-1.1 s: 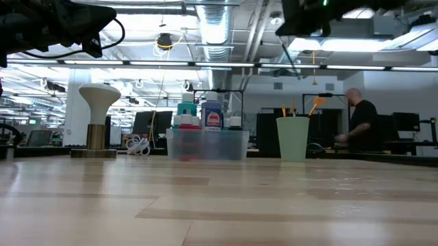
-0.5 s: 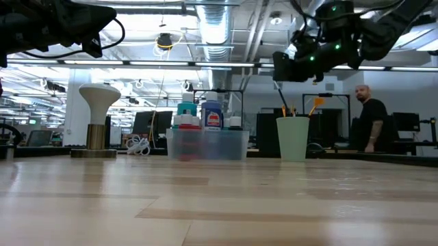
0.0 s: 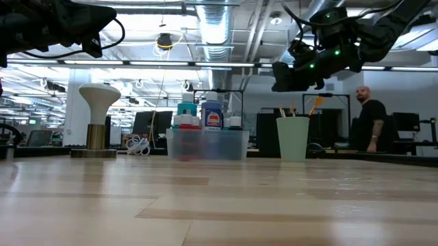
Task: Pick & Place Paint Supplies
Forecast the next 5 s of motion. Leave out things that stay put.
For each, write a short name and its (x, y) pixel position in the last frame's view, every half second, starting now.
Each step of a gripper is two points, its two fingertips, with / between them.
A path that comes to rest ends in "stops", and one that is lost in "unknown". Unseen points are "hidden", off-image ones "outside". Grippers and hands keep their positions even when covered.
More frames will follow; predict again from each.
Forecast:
robot's left gripper: (115, 13)/(115, 13) (115, 13)/(115, 13) (115, 13)/(115, 13) (115, 13)/(115, 13) (115, 13)/(115, 13) (115, 13)/(115, 13) (115, 13)/(115, 13) (115, 13)/(115, 13) (115, 13)/(115, 13) (113, 8)/(113, 8) (109, 37)/(109, 37)
robot's right gripper: (271, 90)/(275, 91) (281, 12)/(284, 20) (341, 8)/(340, 15) (341, 35)/(341, 35) (344, 41)/(343, 41) (357, 53)/(357, 53) (353, 56)/(352, 57) stops

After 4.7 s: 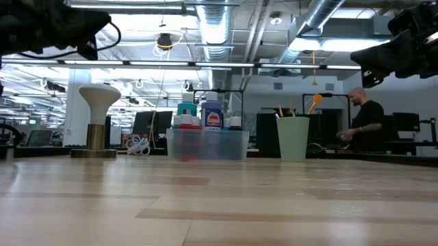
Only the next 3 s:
robot's left gripper: (110, 14)/(110, 14) (112, 54)/(112, 54) (116, 57)/(116, 57) stops

